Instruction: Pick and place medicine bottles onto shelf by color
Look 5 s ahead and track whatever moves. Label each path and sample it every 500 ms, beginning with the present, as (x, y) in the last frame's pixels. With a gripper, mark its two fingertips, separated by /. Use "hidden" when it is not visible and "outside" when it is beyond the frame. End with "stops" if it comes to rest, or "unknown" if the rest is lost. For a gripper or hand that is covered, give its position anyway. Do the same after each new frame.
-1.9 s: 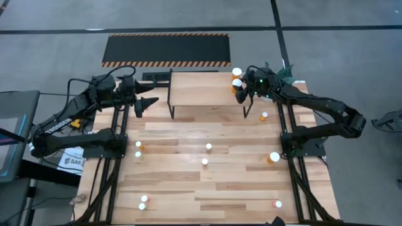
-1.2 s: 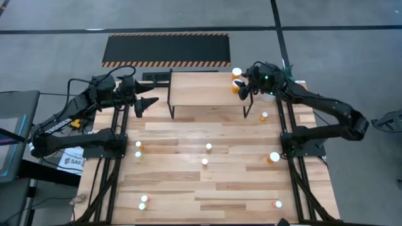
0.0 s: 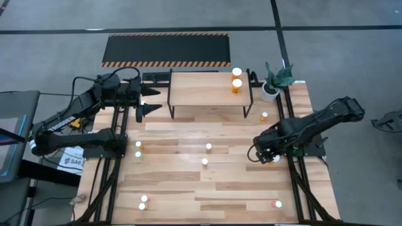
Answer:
large orange pill bottle: (273, 158) (273, 158) hidden hidden (273, 158) (273, 158) (273, 158) (268, 147) (261, 133) (252, 116) (237, 95)
robot's left gripper: (160, 93)/(162, 105) (160, 97)/(162, 105) (146, 93)/(147, 103) (158, 103)/(156, 114) stops
robot's right gripper: (270, 159)/(281, 154) (269, 165)/(278, 156) (273, 168)/(282, 159) (270, 163)/(281, 154) (271, 160)/(282, 152) (270, 161)/(280, 153) (271, 161)/(279, 155) (272, 160)/(279, 155) (265, 145)/(272, 140) (252, 117)/(257, 111) (239, 99)/(244, 93)

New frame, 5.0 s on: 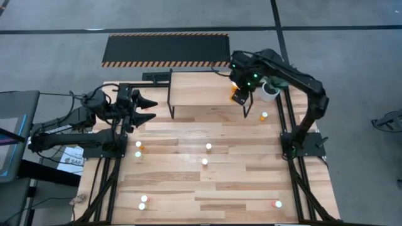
robot's right gripper: (239, 99)/(244, 93) (241, 95)/(246, 89) (243, 101)/(248, 94) (244, 101)/(248, 94) (244, 101)/(248, 94) (242, 101)/(248, 92) (248, 98)/(254, 90) (251, 98)/(251, 98) (248, 96)/(248, 96) (244, 98)/(244, 98) (252, 101)/(252, 101)

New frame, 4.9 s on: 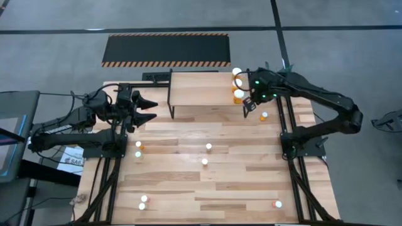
robot's left gripper: (159, 105)/(157, 115) (157, 137)/(154, 146) (175, 143)/(172, 156) (189, 154)/(184, 166) (207, 149)/(209, 163) (204, 151)/(208, 164) (208, 158)/(211, 171) (206, 156)/(210, 167) (206, 157)/(209, 167) stops
robot's right gripper: (251, 99)/(251, 99) (250, 116)/(251, 116) (250, 131)/(251, 130) (252, 144)/(252, 144) (255, 148)/(255, 148) (260, 135)/(260, 134) (256, 134)/(256, 134) stops

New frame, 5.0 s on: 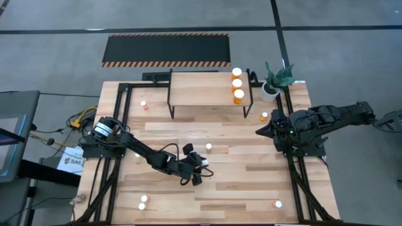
small orange pill bottle: (205, 163) (208, 161) (210, 121) (214, 100) (217, 78) (219, 75) stops
robot's left gripper: (207, 160)/(208, 165) (211, 157)/(213, 162) (212, 114)/(215, 119) (206, 74)/(208, 78) (218, 69)/(220, 73) (220, 70)/(221, 73) (218, 70)/(220, 73) (218, 69)/(220, 72) (217, 69)/(220, 72) (218, 70)/(220, 73) (220, 72)/(222, 74)
robot's right gripper: (256, 133)/(256, 132) (256, 133)/(256, 133) (245, 135)/(245, 135) (237, 136)/(237, 135) (236, 133)/(236, 133) (236, 133)/(236, 133) (236, 133)/(236, 133) (236, 135)/(236, 134) stops

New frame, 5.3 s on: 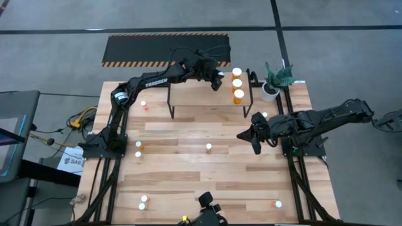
small orange pill bottle: (139, 146) (139, 146) (139, 146) (139, 146) (139, 146) (139, 146) (139, 146) (139, 146) (141, 146) (149, 143) (167, 123)
robot's left gripper: (221, 73)/(223, 76) (220, 67)/(225, 74) (199, 79)/(203, 89) (167, 112)/(169, 123) (150, 125)/(157, 132) (135, 140)/(144, 145) (136, 142)/(145, 146) (134, 142)/(143, 147) (137, 143)/(141, 146) (141, 142)/(144, 145) (165, 118)/(168, 121)
robot's right gripper: (237, 137)/(237, 136) (239, 138)/(239, 137) (259, 135)/(259, 134) (262, 132)/(266, 128) (260, 128)/(268, 125) (256, 128)/(263, 124) stops

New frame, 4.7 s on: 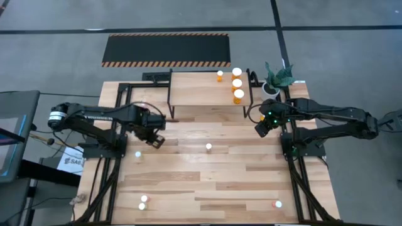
small orange pill bottle: (153, 142) (175, 114) (193, 95) (192, 94) (191, 93) stops
robot's left gripper: (150, 139)/(153, 141) (173, 108)/(175, 111) (187, 90)/(190, 93) (187, 88)/(189, 92) (186, 88)/(188, 91) (184, 87)/(186, 90) (184, 88)/(185, 92) (183, 90)/(184, 94) (183, 89)/(184, 94) (182, 86)/(185, 94) (175, 77)/(179, 85)
robot's right gripper: (256, 128)/(262, 124) (256, 128)/(262, 123) (256, 128)/(262, 123) (253, 127)/(259, 122) (253, 126)/(259, 122) (252, 126)/(259, 122) (253, 126)/(259, 122) (253, 126)/(259, 122) (253, 127)/(259, 122) (253, 126)/(259, 122) (245, 124)/(250, 119)

